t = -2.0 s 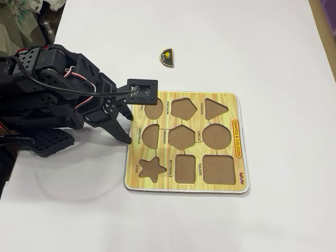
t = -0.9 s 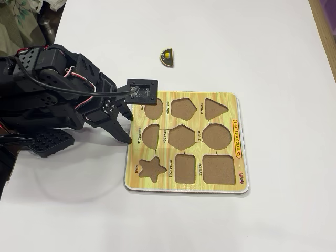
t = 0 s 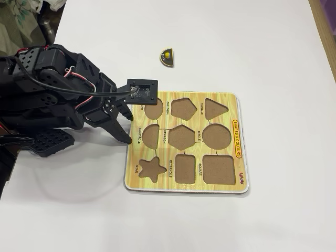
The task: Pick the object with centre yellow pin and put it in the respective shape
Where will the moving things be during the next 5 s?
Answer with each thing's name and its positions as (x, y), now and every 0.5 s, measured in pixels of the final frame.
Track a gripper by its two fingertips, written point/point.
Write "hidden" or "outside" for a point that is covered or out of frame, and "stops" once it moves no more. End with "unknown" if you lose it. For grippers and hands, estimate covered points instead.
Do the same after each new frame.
gripper: (132, 123)/(130, 143) (132, 123)/(130, 143) (132, 123)/(130, 143) (132, 123)/(130, 143) (132, 123)/(130, 143) (137, 114)/(135, 135) (150, 89)/(150, 111) (140, 50)/(150, 67) (138, 22)/(154, 33) (149, 26)/(161, 38) (156, 40)/(168, 51)

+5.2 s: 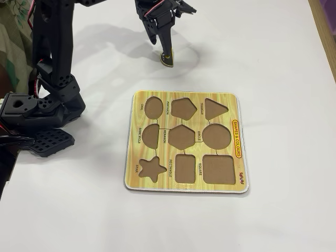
black semicircle piece with yellow pin: (167, 58) (167, 58) (167, 58) (168, 58) (168, 58) (166, 56) (165, 55) (163, 55) (166, 61) (160, 81) (146, 106)
gripper: (154, 46)/(166, 58) (153, 52)/(164, 64) (159, 57)/(169, 69) (161, 56)/(171, 68) (165, 54)/(174, 65) (165, 53)/(168, 57) (163, 55)/(165, 57) (162, 52)/(164, 54) (167, 59)/(168, 61) (158, 80)/(159, 83) (146, 103)/(147, 106)

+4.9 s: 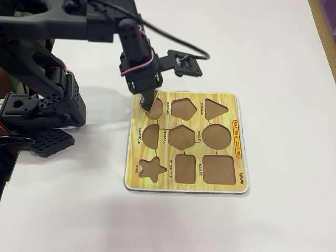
black semicircle piece with yellow pin: (149, 101) (144, 118) (145, 131) (144, 137) (147, 139) (151, 140) (154, 136) stops
gripper: (148, 99)/(149, 102) (143, 118)/(144, 121) (146, 128)/(148, 131) (144, 133)/(146, 136) (146, 136)/(148, 139) (149, 136)/(151, 139) (154, 132)/(156, 135) stops

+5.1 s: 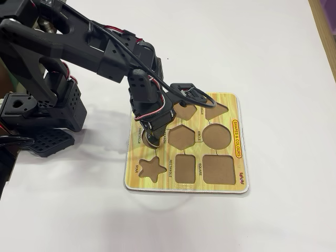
gripper: (153, 131)/(155, 134) (152, 131)/(154, 134) (150, 131)/(152, 134) (150, 131)/(152, 134) (146, 130)/(157, 151) (157, 122)/(170, 143) (166, 112)/(170, 137) (159, 109)/(156, 135) (149, 112)/(144, 138) (144, 123)/(139, 148) (145, 125)/(140, 149)

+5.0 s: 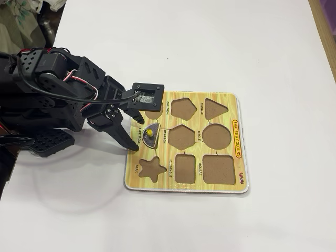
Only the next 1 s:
gripper: (145, 125)/(140, 149) (131, 129)/(125, 152) (131, 129)/(125, 152)

